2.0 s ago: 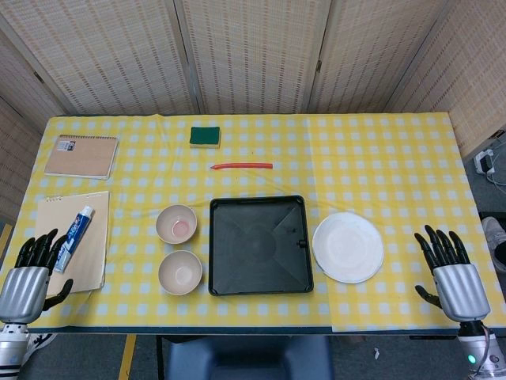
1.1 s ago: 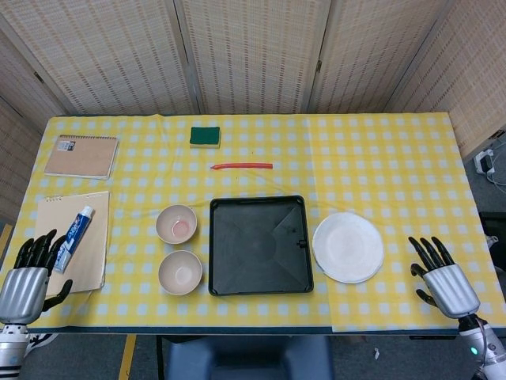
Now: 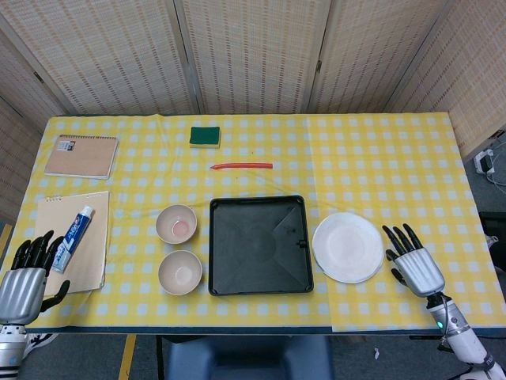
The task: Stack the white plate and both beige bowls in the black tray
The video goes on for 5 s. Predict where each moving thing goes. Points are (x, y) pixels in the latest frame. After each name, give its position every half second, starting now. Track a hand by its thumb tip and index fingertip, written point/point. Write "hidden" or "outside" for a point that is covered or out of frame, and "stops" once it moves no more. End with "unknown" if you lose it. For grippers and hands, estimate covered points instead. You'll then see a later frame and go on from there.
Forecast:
white plate: (348, 247) (348, 247) (347, 246) (344, 245) (341, 243) (339, 241) (333, 230) (293, 237) (267, 246) (259, 244) (259, 244)
left robot hand: (68, 282)/(62, 237) (67, 281)/(62, 237) (63, 280)/(61, 238) (56, 277)/(54, 238) (50, 275)/(48, 237) (49, 276)/(46, 237) (52, 275)/(47, 237) (47, 275)/(42, 236) (43, 275)/(37, 236) (47, 277)/(42, 238) (45, 276)/(41, 238)
right robot hand: (393, 270)/(389, 259) (386, 266)/(382, 255) (382, 262)/(378, 251) (378, 260)/(373, 249) (373, 257)/(368, 249) (369, 252)/(366, 244) (371, 254)/(369, 246) (331, 251)/(326, 244) (298, 250)/(291, 244) (284, 247)/(276, 239) (288, 246)/(267, 224)

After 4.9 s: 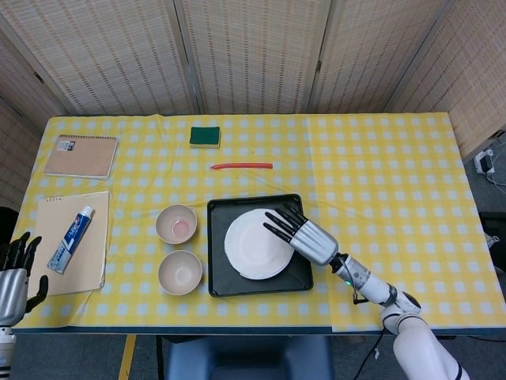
plain beige bowl: (180, 272) (180, 272) (180, 272) (180, 272) (180, 272) (180, 272) (180, 272) (180, 271) (178, 269) (179, 260) (202, 252)
left robot hand: (44, 276)/(40, 237) (51, 277)/(49, 239) (74, 288)/(76, 249) (111, 299)/(117, 266) (143, 304)/(150, 282) (160, 303)/(165, 286) (171, 300)/(175, 285) (173, 296)/(175, 286) (172, 291)/(172, 286) (173, 282)/(173, 279) (194, 275)/(195, 271)
right robot hand: (285, 245)/(264, 224) (310, 255)/(288, 224) (370, 264)/(366, 224) (406, 268)/(413, 224) (401, 269)/(407, 224) (399, 267)/(406, 223) (403, 266)/(413, 221) (406, 265)/(418, 221) (406, 266)/(416, 221) (405, 268)/(414, 223) (409, 271)/(422, 225)

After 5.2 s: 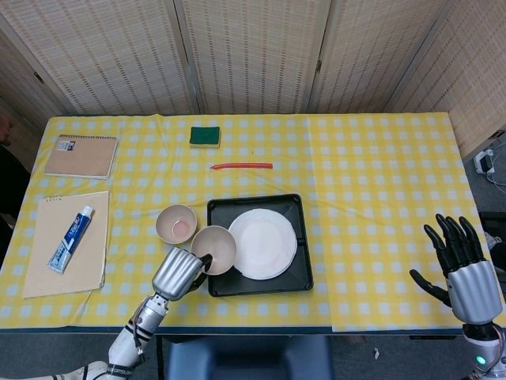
plain beige bowl: (213, 250) (240, 239) (251, 239) (258, 244) stops
beige bowl with pink centre: (176, 224) (176, 224) (176, 224) (176, 224) (176, 224) (176, 224) (176, 224) (176, 224) (179, 224) (189, 225) (204, 229)
left robot hand: (205, 274)/(206, 269) (230, 260)/(232, 256) (241, 261)/(243, 255) (247, 268)/(257, 248) (231, 267)/(245, 239) (195, 256)/(202, 237) (177, 253)/(182, 239) (175, 247)/(178, 237) (175, 243)/(175, 239) (180, 245)/(179, 240) (195, 251)/(195, 246)
right robot hand: (411, 272)/(425, 226) (423, 268)/(446, 220) (425, 266)/(448, 217) (426, 267)/(452, 218) (425, 271)/(452, 222) (418, 275)/(443, 227) (414, 274)/(437, 226) (416, 271)/(439, 224) (417, 269)/(440, 222) (417, 270)/(440, 222) (415, 274)/(438, 227)

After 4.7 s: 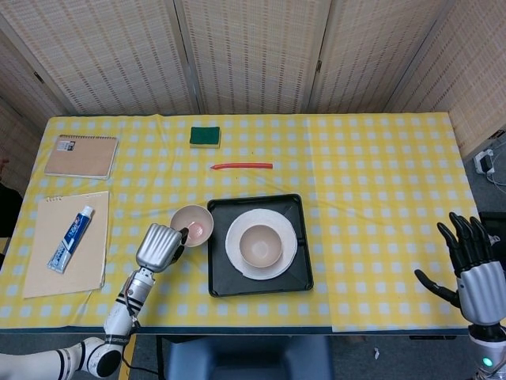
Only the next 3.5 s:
beige bowl with pink centre: (191, 226) (213, 231) (240, 238) (256, 246) stops
left robot hand: (183, 246)/(183, 242) (203, 255)/(204, 249) (229, 260)/(233, 250) (246, 265)/(250, 253) (251, 265)/(257, 253) (183, 275)/(184, 251) (116, 285)/(111, 248) (76, 291)/(67, 247)
right robot hand: (416, 272)/(438, 224) (414, 276)/(438, 230) (427, 282)/(457, 237) (443, 286)/(482, 242) (451, 288)/(495, 246) (437, 285)/(467, 240) (422, 282)/(440, 234) (414, 280)/(423, 230)

